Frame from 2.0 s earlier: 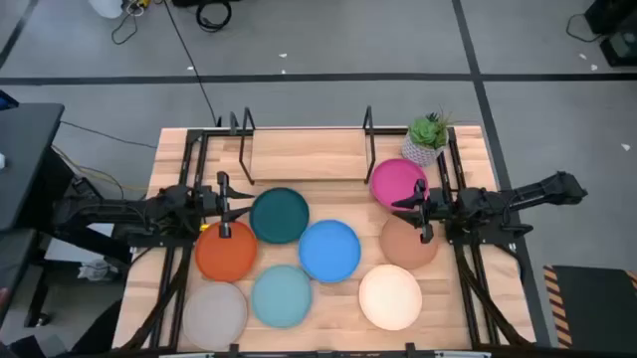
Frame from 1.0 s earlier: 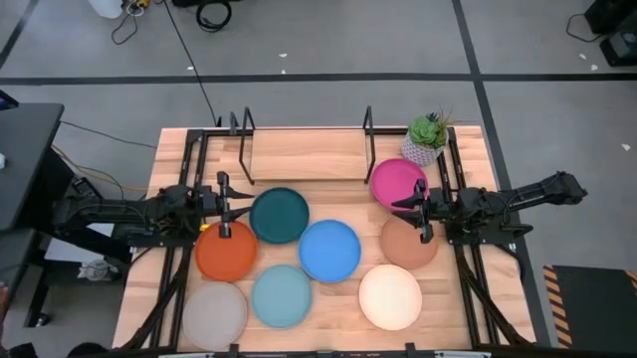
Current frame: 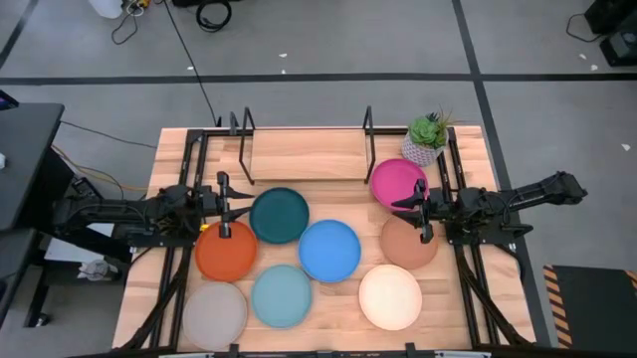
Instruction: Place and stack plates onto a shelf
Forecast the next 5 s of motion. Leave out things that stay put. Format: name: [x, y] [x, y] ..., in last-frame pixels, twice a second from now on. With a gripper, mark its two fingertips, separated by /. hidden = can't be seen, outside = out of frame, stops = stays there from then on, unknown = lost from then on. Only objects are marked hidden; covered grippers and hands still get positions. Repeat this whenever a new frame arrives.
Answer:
robot's left gripper: [255, 197]/[256, 207] [255, 197]/[256, 207] [255, 197]/[255, 206] [253, 192]/[252, 200] [250, 182]/[251, 190] [246, 186]/[246, 196] [246, 187]/[246, 198] [247, 194]/[247, 205] stops
robot's right gripper: [392, 212]/[391, 205] [392, 212]/[391, 205] [393, 208]/[393, 200] [391, 198]/[392, 190] [383, 202]/[384, 194] [373, 207]/[373, 200] [367, 222]/[369, 210] [382, 217]/[388, 206] [391, 215]/[399, 204] stops

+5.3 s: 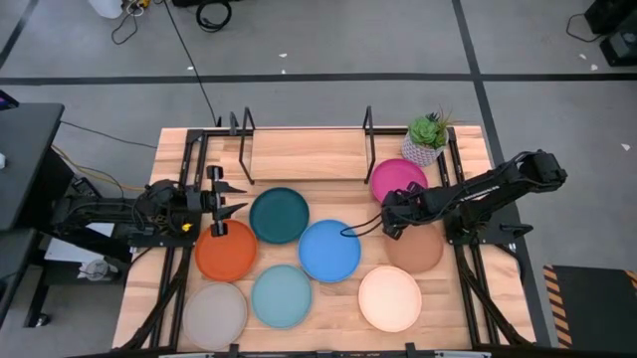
pink plate: [399, 184] [399, 184] [404, 186] [395, 193] [360, 196] [335, 174] [335, 152] [340, 149] stops
robot's left gripper: [247, 192]/[248, 203] [248, 193]/[249, 203] [249, 193]/[250, 204] [249, 193]/[250, 204] [250, 194]/[250, 205] [251, 195]/[251, 205] [253, 196]/[253, 207] [253, 197]/[253, 207] [254, 198]/[254, 208] [264, 197]/[265, 206] [272, 219]/[272, 227]
robot's right gripper: [390, 215]/[396, 203] [392, 211]/[397, 203] [395, 209]/[395, 209] [389, 217]/[389, 216] [359, 229]/[359, 229] [340, 203]/[340, 203] [339, 179]/[339, 179] [339, 177]/[339, 174] [337, 185]/[338, 180] [343, 212]/[343, 207] [358, 219]/[359, 214]

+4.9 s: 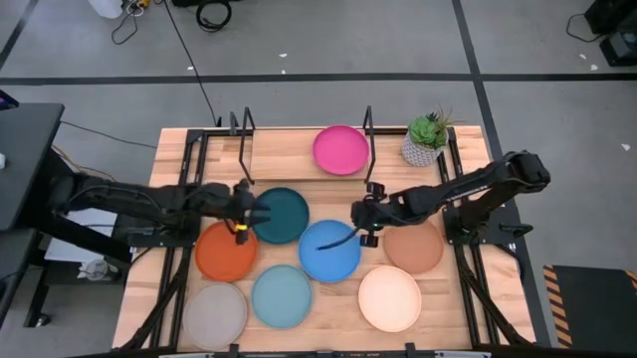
dark teal plate: [279, 215] [279, 215] [279, 215] [280, 214] [292, 210] [320, 177] [338, 154] [340, 148] stops
robot's left gripper: [272, 212]/[272, 220] [275, 236]/[274, 244] [279, 238]/[278, 247] [279, 241]/[279, 242] [292, 235]/[292, 236] [319, 208]/[319, 208] [335, 177]/[335, 177] [340, 168]/[340, 169] [331, 170]/[331, 171] [332, 168]/[331, 171] [332, 193]/[329, 202]
robot's right gripper: [355, 218]/[356, 213] [357, 228]/[358, 224] [358, 237]/[359, 231] [359, 237]/[359, 232] [358, 242]/[359, 237] [363, 247]/[364, 242] [363, 236]/[365, 231] [367, 231]/[369, 227] stops

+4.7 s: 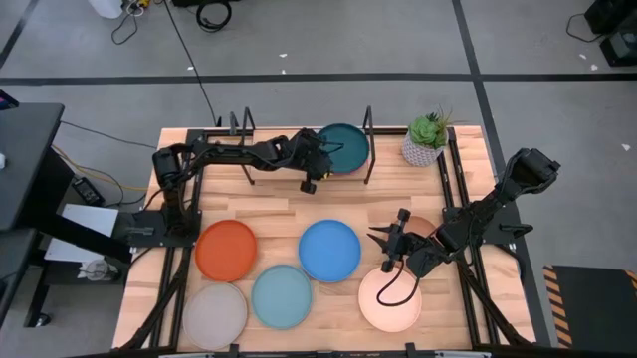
blue plate: [329, 251] [329, 251] [329, 251] [329, 251] [329, 251] [329, 251] [328, 248] [327, 223] [332, 184] [337, 167] [341, 152]
robot's left gripper: [333, 164]/[332, 172] [327, 222]/[324, 231] [325, 249]/[323, 262] [328, 273]/[325, 285] [329, 274]/[326, 286] [324, 271]/[321, 281] [321, 276]/[321, 276] [322, 256]/[321, 256] [322, 206]/[322, 206] [322, 180]/[322, 181] [325, 171]/[324, 171]
robot's right gripper: [368, 233]/[369, 229] [368, 228]/[369, 224] [363, 230]/[364, 225] [363, 238]/[363, 233] [364, 241]/[364, 236] [364, 242]/[365, 237] [364, 242]/[365, 237] [364, 243]/[365, 238] [366, 237]/[367, 232] [369, 228]/[370, 223] [367, 217]/[369, 212]

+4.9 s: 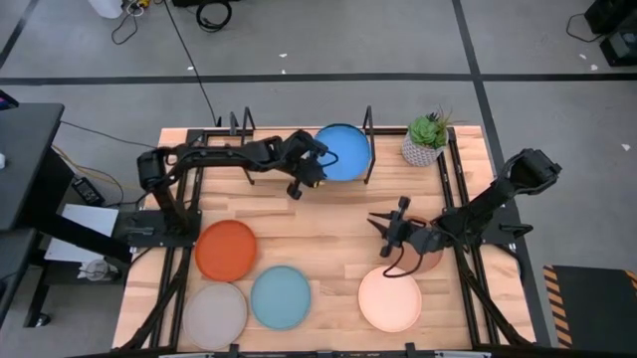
orange plate: [226, 251] [226, 251] [226, 251] [226, 251] [225, 251] [225, 251] [224, 252] [229, 241] [275, 227] [306, 195] [330, 159]
robot's left gripper: [326, 175]/[325, 176] [326, 165]/[325, 166] [328, 159]/[326, 166] [294, 200]/[295, 208] [268, 231]/[273, 238] [260, 243]/[266, 249] [250, 246]/[257, 251] [253, 251]/[257, 254] [276, 256]/[276, 257] [300, 210]/[300, 211] [313, 175]/[313, 176]
robot's right gripper: [367, 218]/[369, 214] [366, 211]/[368, 207] [364, 211]/[366, 207] [358, 220]/[359, 215] [357, 227]/[357, 222] [355, 227]/[355, 222] [353, 224]/[353, 219] [353, 226]/[352, 221] [355, 229]/[354, 224] [359, 236]/[359, 231] [363, 238]/[362, 233]

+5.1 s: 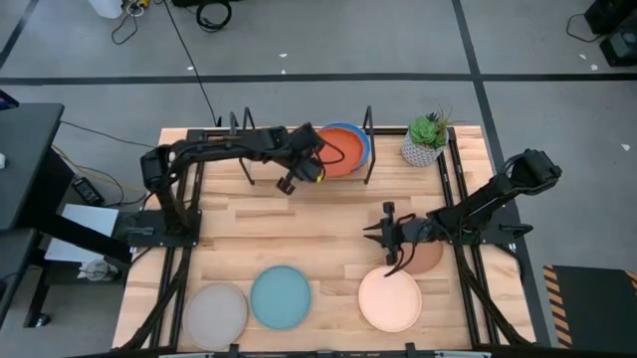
robot's left gripper: [314, 172]/[314, 173] [321, 164]/[320, 166] [328, 154]/[326, 162] [316, 195]/[318, 201] [281, 251]/[283, 258] [287, 254]/[288, 261] [280, 262]/[280, 269] [276, 265]/[277, 270] [277, 262]/[278, 265] [275, 254]/[278, 263] [274, 260]/[275, 261]
robot's right gripper: [363, 234]/[363, 229] [362, 230]/[362, 226] [360, 229]/[360, 225] [359, 222]/[359, 217] stops

